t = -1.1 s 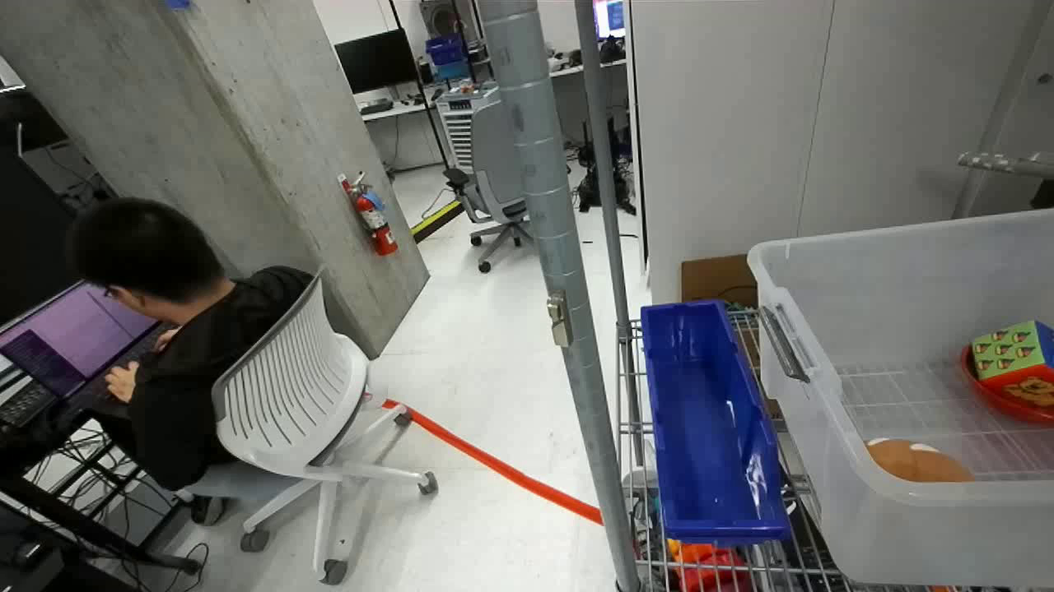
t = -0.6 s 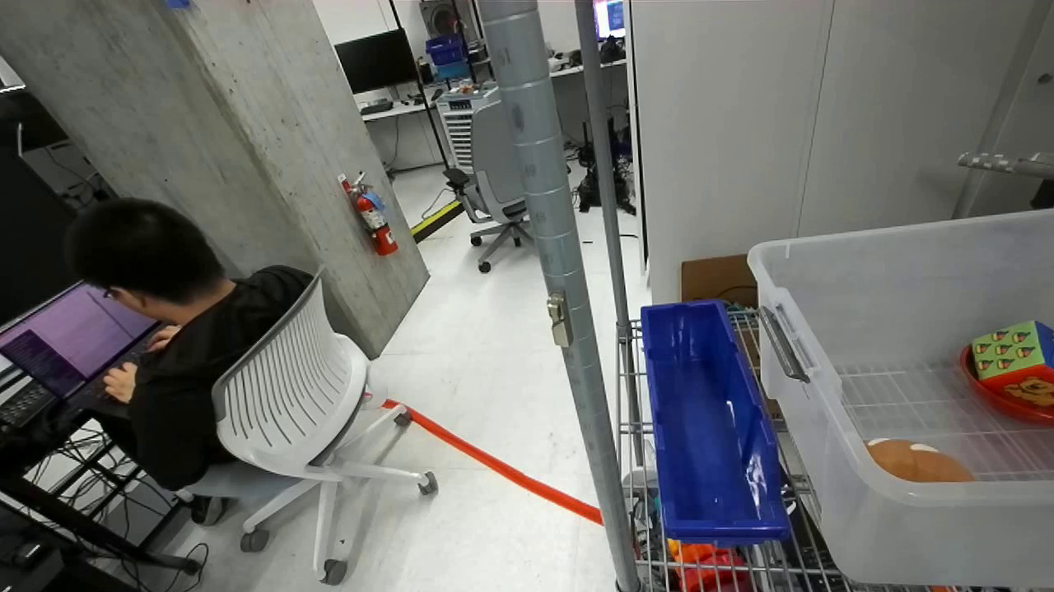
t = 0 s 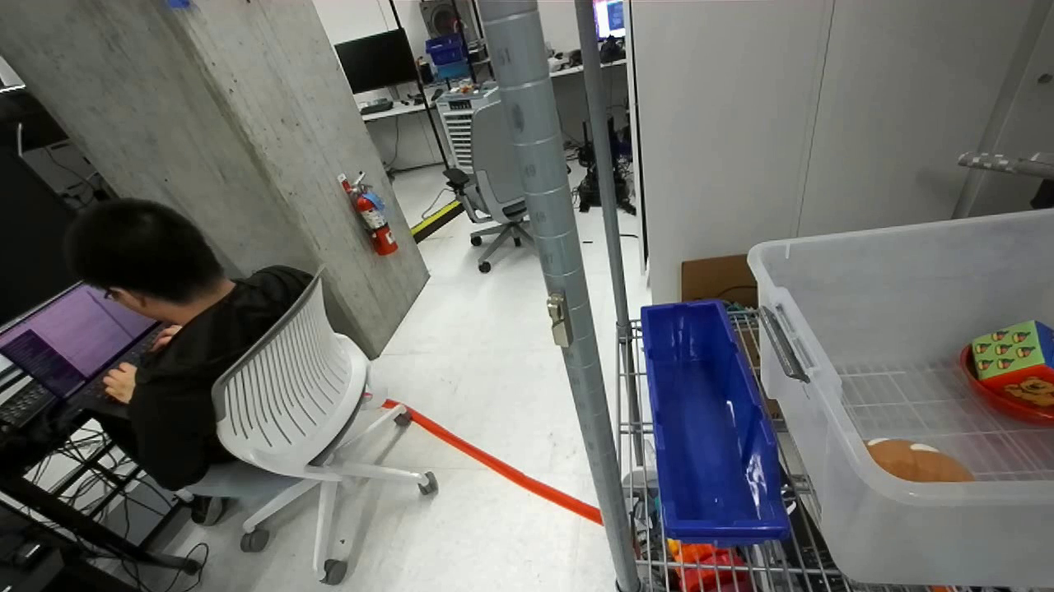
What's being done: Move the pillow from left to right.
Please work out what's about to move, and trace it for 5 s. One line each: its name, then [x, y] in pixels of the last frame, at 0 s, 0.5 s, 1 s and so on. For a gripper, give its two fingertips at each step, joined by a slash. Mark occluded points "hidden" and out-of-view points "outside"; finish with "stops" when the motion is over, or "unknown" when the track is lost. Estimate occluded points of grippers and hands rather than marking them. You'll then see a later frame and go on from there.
brown plush pillow: [921, 467] [921, 467] [921, 467] [921, 467] [921, 467] [921, 467] [921, 467] [920, 467] [912, 467] [900, 464] [889, 436]
gripper: outside outside outside outside/[986, 215] [1026, 299]/[948, 257] [971, 372]/[893, 330] [958, 406]/[879, 373] [985, 465]/[895, 441] [944, 460]/[878, 443] [907, 452]/[889, 446] [903, 423]/[895, 420]

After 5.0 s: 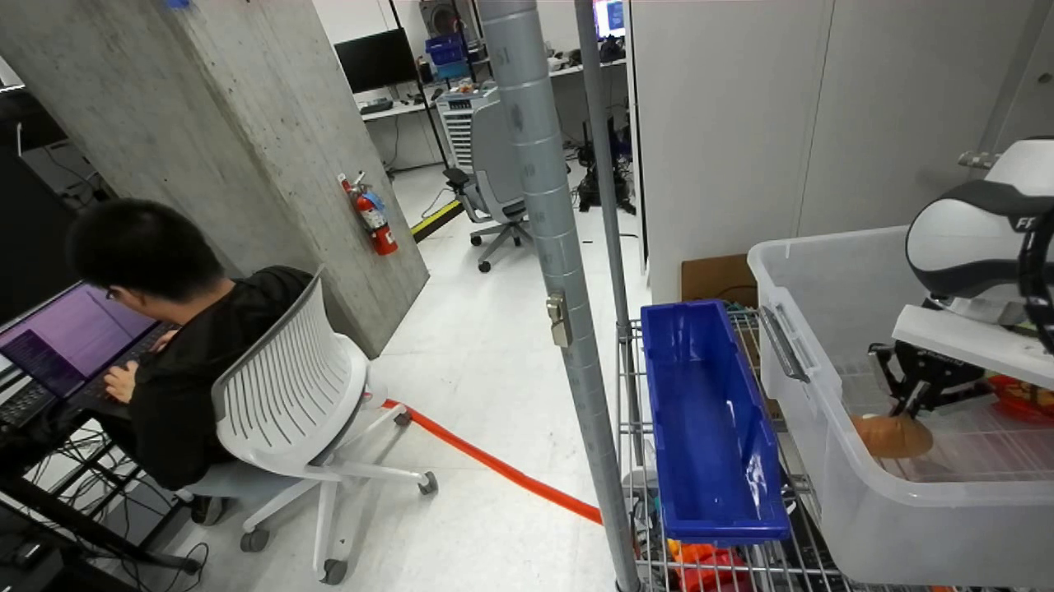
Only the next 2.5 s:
brown plush pillow: [889, 436] [919, 388] [1017, 429] [1045, 470] [1032, 477] [1021, 477]
gripper: [903, 423]/[895, 420] [937, 377]/[929, 373] outside outside outside outside/[1030, 412]

